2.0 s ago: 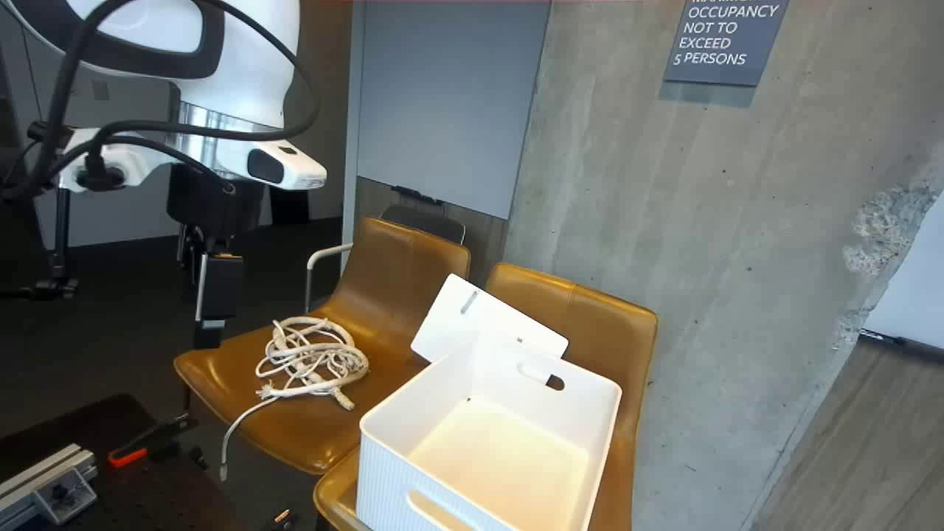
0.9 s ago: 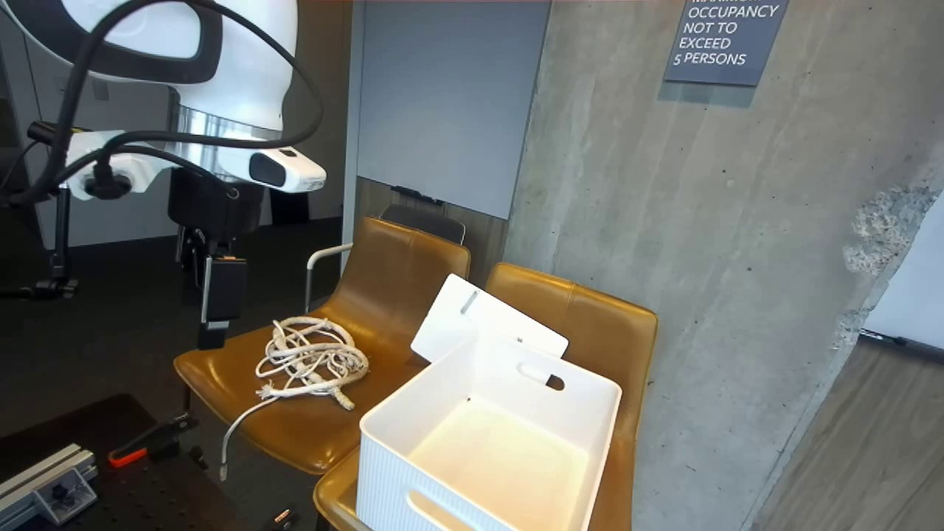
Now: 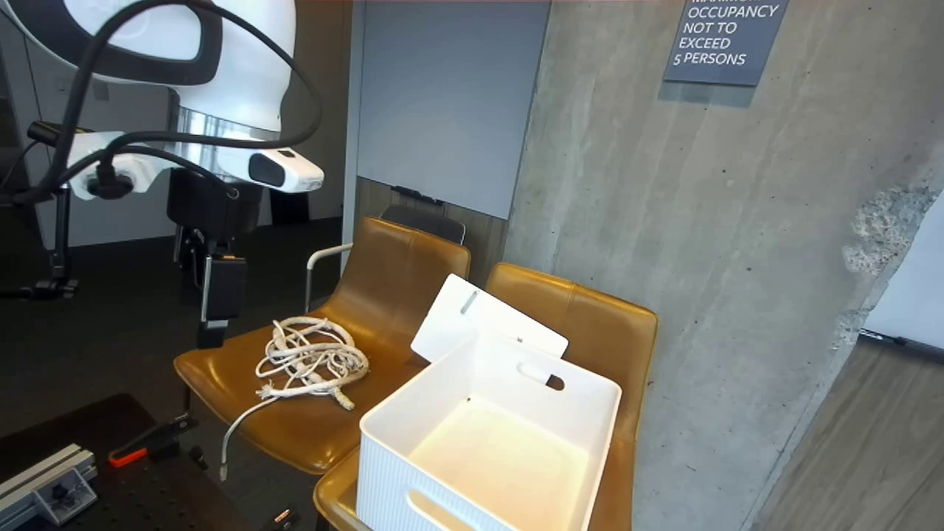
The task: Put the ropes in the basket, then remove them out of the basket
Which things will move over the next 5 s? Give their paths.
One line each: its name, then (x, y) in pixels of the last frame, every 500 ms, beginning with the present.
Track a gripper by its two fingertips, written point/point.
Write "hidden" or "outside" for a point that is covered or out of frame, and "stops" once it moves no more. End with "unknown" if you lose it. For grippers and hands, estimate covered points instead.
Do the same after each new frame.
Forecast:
tangled white ropes: (308, 364) (308, 364) (308, 364) (308, 364) (308, 364) (307, 367) (304, 372) (300, 370) (297, 363) (325, 324) (381, 275)
gripper: (212, 345)/(195, 306) (235, 304)/(198, 288) (284, 256)/(240, 255) (322, 284)/(280, 284) (332, 325)/(293, 325) (334, 364)/(296, 362) (319, 378)/(291, 375) (293, 374)/(287, 374) (293, 333)/(293, 333) (335, 241)/(335, 241) (402, 141)/(402, 141)

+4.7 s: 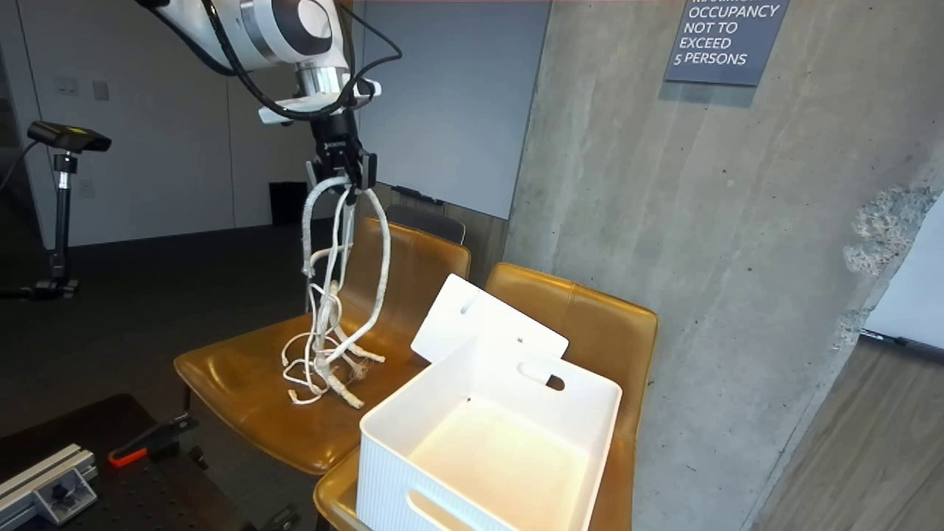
tangled white ropes: (338, 307) (403, 259) (478, 235) (546, 258) (572, 302) (470, 264) (426, 275) (438, 316) (456, 380) (469, 430) (474, 454)
gripper: (355, 209)/(355, 209) (429, 105)/(429, 105) outside (674, 42)/(674, 42) (621, 140)/(621, 140) (480, 89)/(480, 89) (435, 114)/(435, 114) (492, 161)/(492, 161) (532, 216)/(531, 216) (550, 232)/(516, 233) (458, 240)/(407, 243)

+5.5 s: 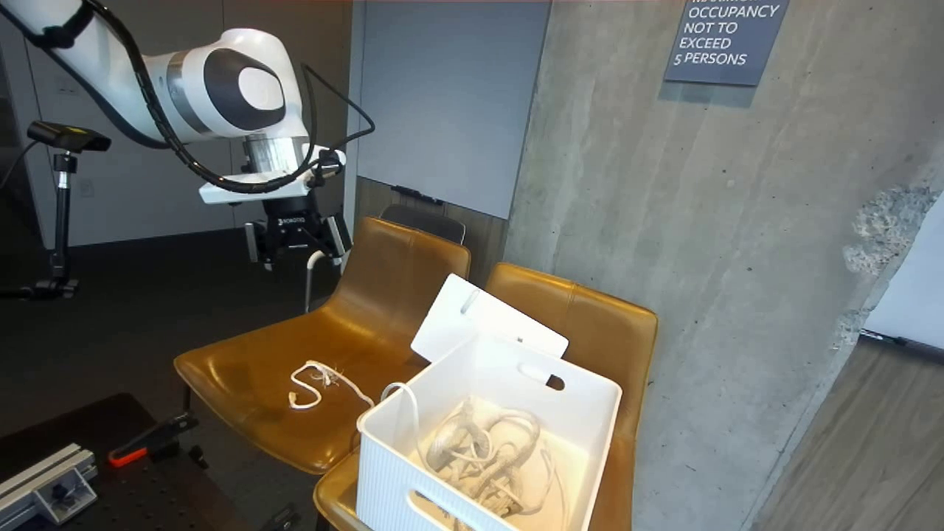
gripper: (337, 278)/(286, 283) (319, 288)/(269, 296) (328, 327)/(283, 334) (342, 346)/(301, 354) (358, 362)/(319, 370) (357, 370)/(321, 378) (350, 373)/(336, 377) (350, 353)/(348, 353) (402, 277)/(400, 277) (495, 184)/(493, 185) (610, 206)/(607, 207)

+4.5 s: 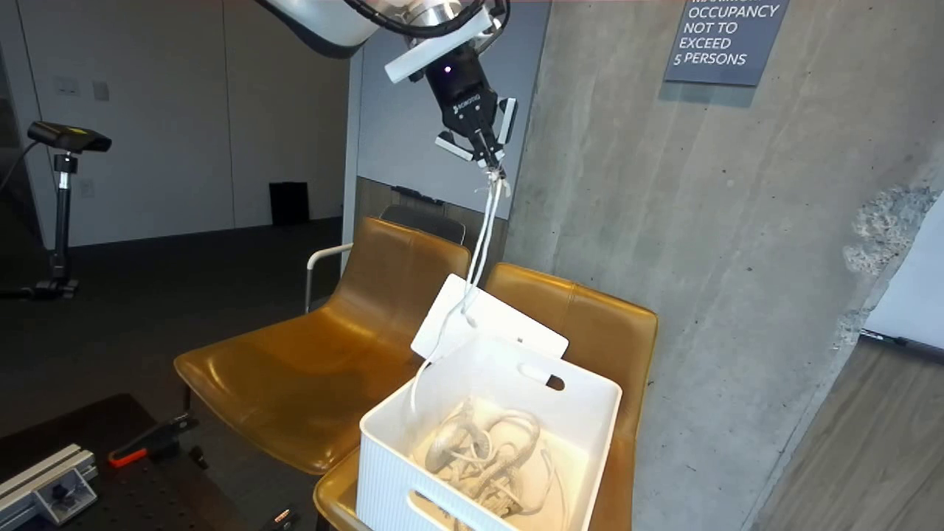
tangled white ropes: (479, 438) (480, 444) (481, 451) (483, 458) (484, 465) (484, 465) (484, 465) (483, 467) (481, 471) (479, 473) (474, 468)
gripper: (503, 179)/(501, 180) (610, 217)/(607, 218) (531, 333)/(529, 333) (512, 356)/(495, 353) (510, 349)/(466, 342) (511, 404)/(462, 388) (528, 475)/(480, 450) (519, 524)/(472, 497) (509, 529)/(471, 507) (487, 520)/(477, 514) (474, 506)/(474, 506)

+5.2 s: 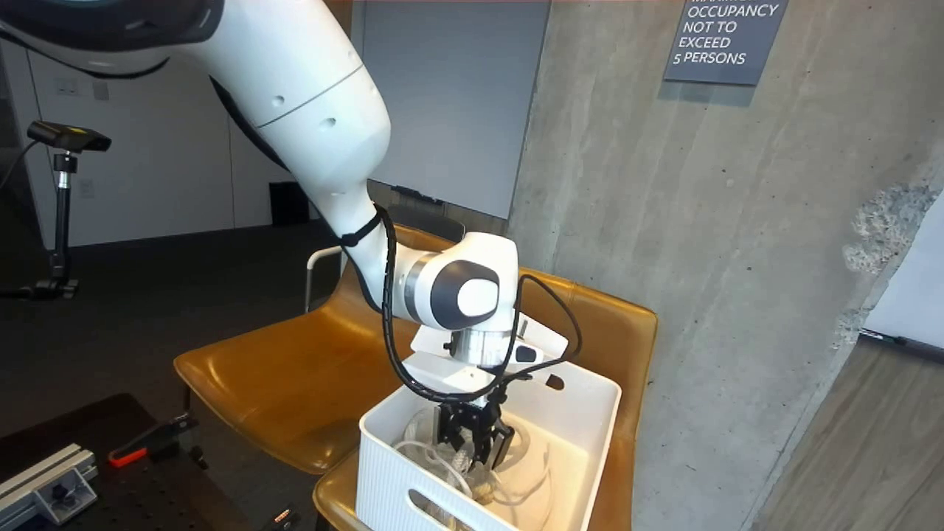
tangled white ropes: (472, 466) (462, 442) (447, 404) (428, 367) (408, 341) (384, 322) (360, 310) (339, 312) (318, 313) (319, 318) (342, 324)
gripper: (470, 479)/(470, 479) (464, 385)/(464, 385) (432, 276)/(432, 276) (371, 215)/(371, 215) (324, 204)/(324, 204) (273, 193)/(273, 193) (258, 191)/(258, 191) (242, 188)/(242, 188) (231, 189)/(231, 189) (305, 202)/(305, 202) (364, 246)/(364, 246)

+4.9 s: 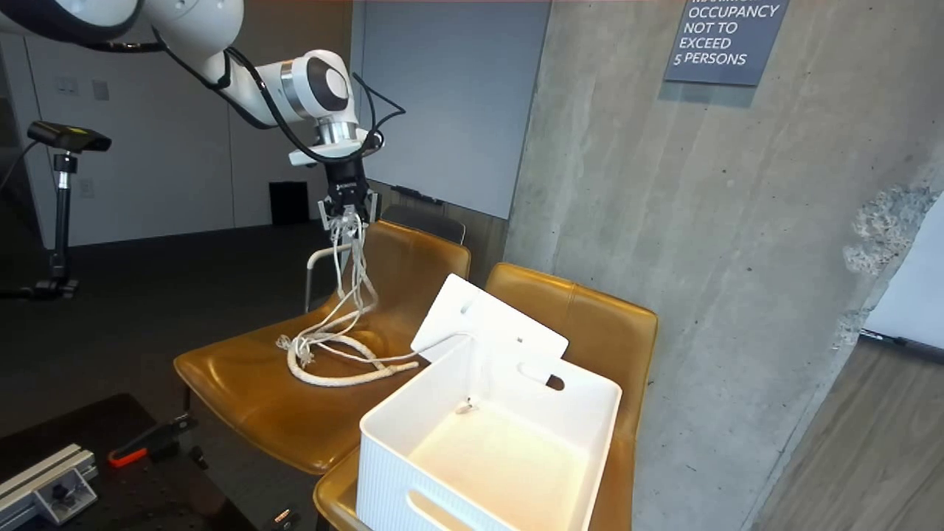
tangled white ropes: (342, 323) (342, 334) (333, 365) (329, 378) (329, 378) (329, 378) (329, 378) (329, 378) (328, 376) stops
gripper: (361, 239)/(361, 239) (358, 279)/(356, 279) (356, 282)/(329, 284) (400, 267)/(355, 275) (441, 281)/(403, 291) (445, 296)/(420, 308) (464, 317)/(446, 330) (476, 334)/(466, 343) (471, 334)/(470, 335) (437, 312)/(437, 313) (354, 276)/(353, 277)

